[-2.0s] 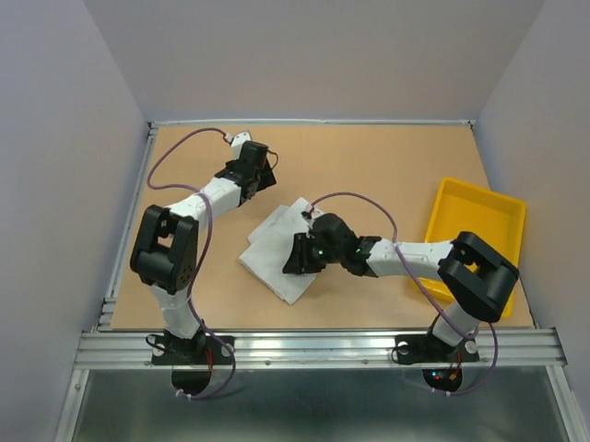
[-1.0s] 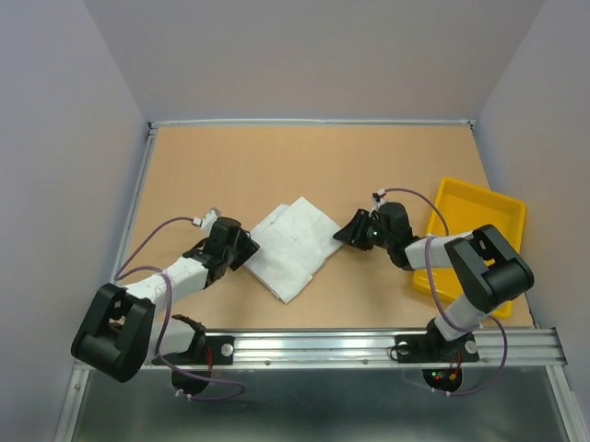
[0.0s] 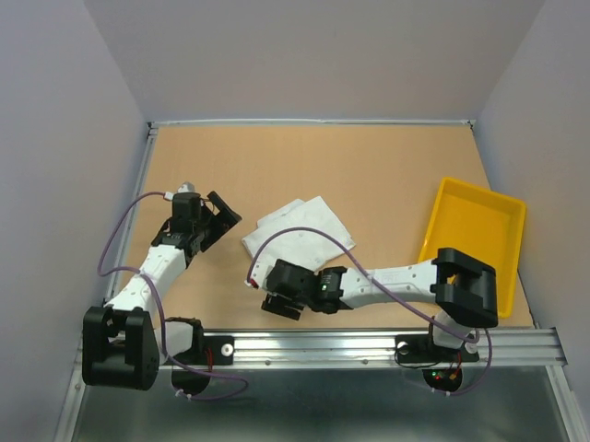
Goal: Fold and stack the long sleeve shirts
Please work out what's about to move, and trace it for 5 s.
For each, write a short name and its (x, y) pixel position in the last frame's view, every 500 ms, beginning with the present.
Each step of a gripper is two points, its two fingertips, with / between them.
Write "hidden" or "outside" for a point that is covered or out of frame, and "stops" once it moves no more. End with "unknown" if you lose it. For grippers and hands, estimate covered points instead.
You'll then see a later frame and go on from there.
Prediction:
white collared shirt: (298, 241) (298, 241) (299, 240) (300, 239) (299, 239) (297, 241) (263, 225) (223, 200) (247, 196) (298, 204) (306, 211)
robot's left gripper: (218, 235)/(239, 218) (216, 246)/(237, 230) (219, 254)/(239, 237) (232, 259)/(250, 242) (254, 261)/(271, 244) (265, 255)/(276, 240) (258, 239)/(259, 238) (191, 166)/(192, 166) (270, 198)/(271, 199) (326, 216)/(327, 217) (337, 202)/(362, 215)
robot's right gripper: (285, 301)/(293, 276) (281, 294)/(285, 274) (278, 285)/(278, 285) (274, 268)/(274, 268) (274, 271)/(274, 271) (269, 270)/(269, 270) (266, 276)/(279, 256) (283, 262)/(304, 239) (305, 263)/(327, 243) (325, 252)/(350, 235) (344, 243)/(369, 229)

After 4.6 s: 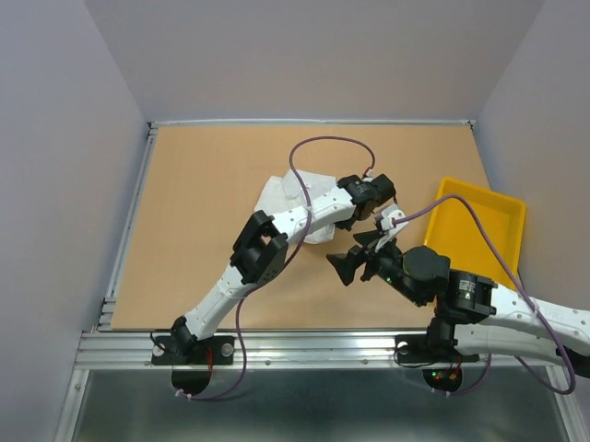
white collared shirt: (300, 206) (307, 212) (312, 215) (312, 215) (312, 216) (313, 216) (314, 218) stops
robot's left gripper: (328, 220)/(330, 221) (336, 193)/(363, 205) (254, 198)/(281, 194) (243, 210)/(267, 202) (252, 216)/(275, 208) (264, 214)/(275, 210) (272, 190)/(285, 187) (256, 215)/(272, 212) (275, 213)/(286, 211) (271, 227)/(281, 225) (277, 266)/(292, 261)
robot's right gripper: (327, 251)/(352, 234) (347, 240)/(373, 227) (326, 235)/(354, 233) (351, 208)/(370, 220) (343, 227)/(356, 237) (348, 233)/(348, 233) (349, 233)/(349, 233) (355, 231)/(362, 234) (346, 198)/(351, 201) (362, 226)/(365, 229) (355, 219)/(361, 221)

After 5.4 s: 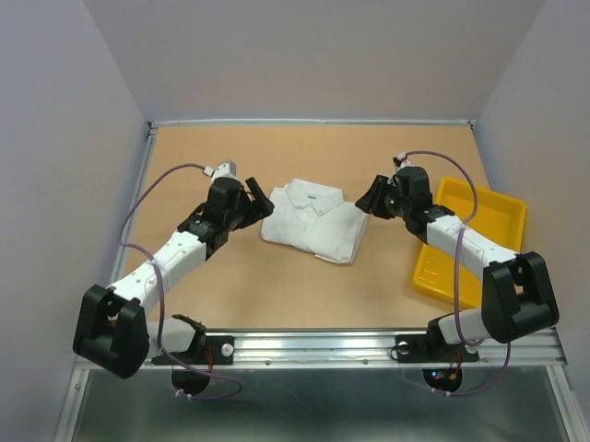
white collared shirt: (314, 221) (313, 223) (313, 233) (313, 242) (313, 242) (313, 242) (313, 242) stops
robot's left gripper: (251, 214)/(273, 205) (264, 227)/(276, 223) (279, 268)/(287, 264) (242, 240)/(257, 230) (251, 224)/(264, 218) (261, 227)/(268, 223) (265, 226)/(265, 226) (266, 226)/(266, 226) (265, 226)/(265, 226) (265, 226)/(265, 226) (261, 227)/(265, 224)
robot's right gripper: (355, 204)/(362, 206) (343, 249)/(348, 251) (352, 249)/(359, 250) (347, 200)/(355, 200) (342, 204)/(350, 202) (340, 204)/(348, 203) (338, 205)/(348, 204) (334, 209)/(344, 207) (339, 209)/(339, 209) (348, 203)/(348, 203) (347, 202)/(351, 202)

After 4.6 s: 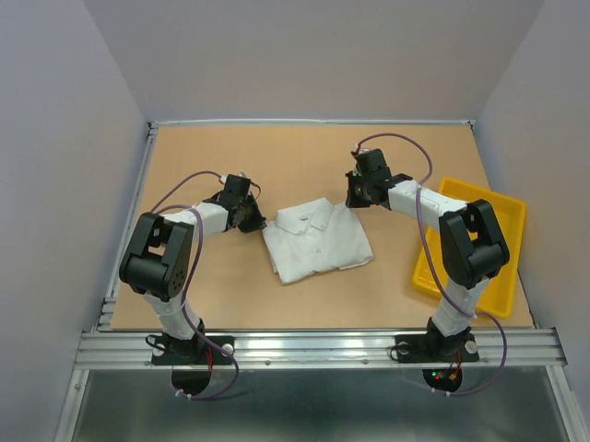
white collared shirt: (317, 240) (317, 240) (317, 240) (317, 240) (317, 240) (317, 240) (297, 221) (271, 198) (243, 180) stops
robot's left gripper: (265, 226)/(265, 226) (257, 227)/(264, 224) (255, 209)/(268, 202) (281, 253)/(281, 253) (273, 254)/(276, 251) (262, 259)/(279, 248) (281, 253)/(282, 253) (223, 203)/(225, 203) (187, 198)/(208, 183) (238, 221)/(248, 198) (241, 208)/(243, 200)
robot's right gripper: (349, 203)/(349, 203) (346, 202)/(352, 202) (336, 190)/(345, 190) (335, 210)/(337, 211) (354, 203)/(359, 205) (360, 209)/(375, 215) (361, 235)/(376, 243) (361, 236)/(377, 243) (361, 235)/(377, 240) (357, 236)/(372, 240) (355, 237)/(371, 240)

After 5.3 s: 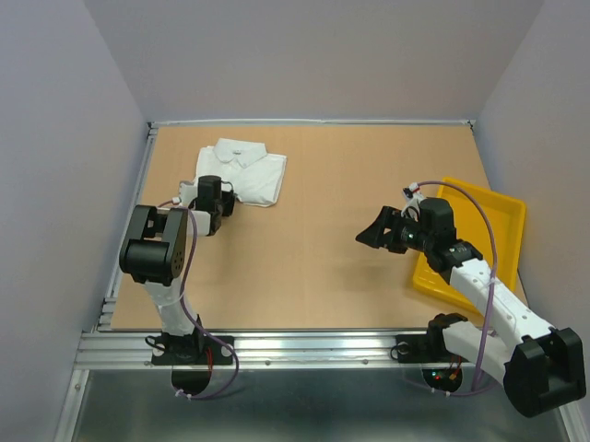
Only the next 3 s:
white collared shirt: (241, 172) (209, 158) (200, 155) stops
robot's left gripper: (234, 195)/(234, 195) (202, 176)/(202, 176) (193, 177)/(193, 174) (186, 198)/(196, 173) (98, 201)/(129, 177) (101, 264)/(129, 242) (98, 261)/(125, 239)
robot's right gripper: (355, 238)/(371, 241) (355, 239)/(371, 242) (357, 239)/(373, 242) (373, 221)/(398, 224) (434, 199)/(468, 209) (484, 227)/(517, 243) (481, 227)/(516, 242)

